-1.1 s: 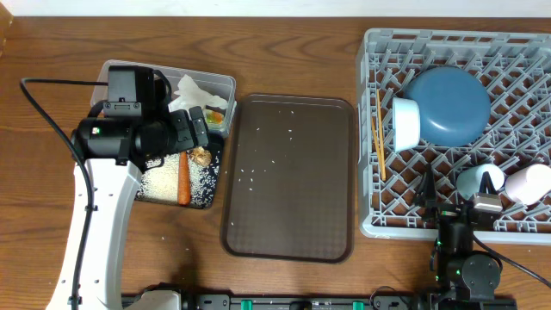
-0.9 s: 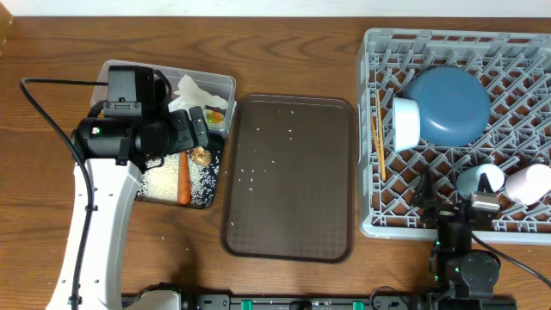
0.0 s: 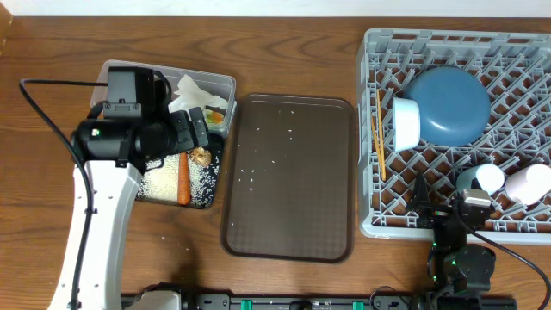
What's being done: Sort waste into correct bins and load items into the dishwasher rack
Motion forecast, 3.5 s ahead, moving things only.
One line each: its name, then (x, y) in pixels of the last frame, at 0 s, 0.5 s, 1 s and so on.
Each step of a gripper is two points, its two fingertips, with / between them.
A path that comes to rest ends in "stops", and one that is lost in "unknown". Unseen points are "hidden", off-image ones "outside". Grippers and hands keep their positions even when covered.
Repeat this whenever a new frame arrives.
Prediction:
robot's left gripper: (161, 142)/(204, 129) (143, 131)/(192, 129) (141, 164)/(193, 167) (153, 169)/(201, 172) (159, 172)/(204, 175) stops

